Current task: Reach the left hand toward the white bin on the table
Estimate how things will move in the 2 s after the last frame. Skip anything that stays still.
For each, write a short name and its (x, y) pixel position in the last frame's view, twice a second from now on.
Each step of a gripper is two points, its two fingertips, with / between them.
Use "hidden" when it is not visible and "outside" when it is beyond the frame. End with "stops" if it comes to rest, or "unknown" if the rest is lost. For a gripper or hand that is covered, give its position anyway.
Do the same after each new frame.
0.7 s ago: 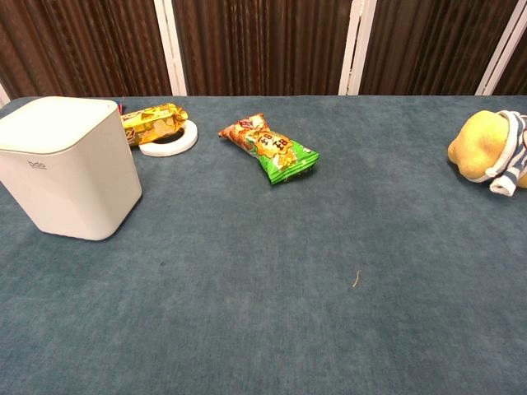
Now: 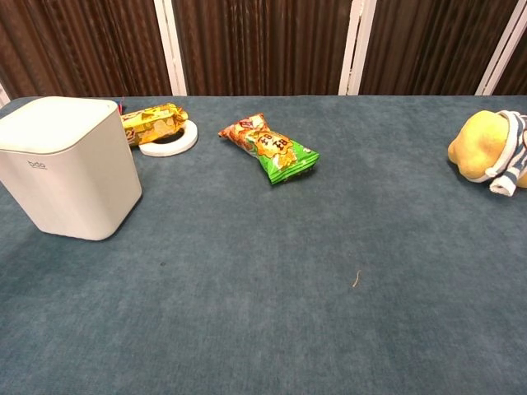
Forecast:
white bin lid: (54, 124) (54, 124) (56, 116) (65, 79) (63, 81)
left gripper: outside (61, 126)/(12, 194) (51, 116)/(9, 184) (6, 38)/(0, 107) outside

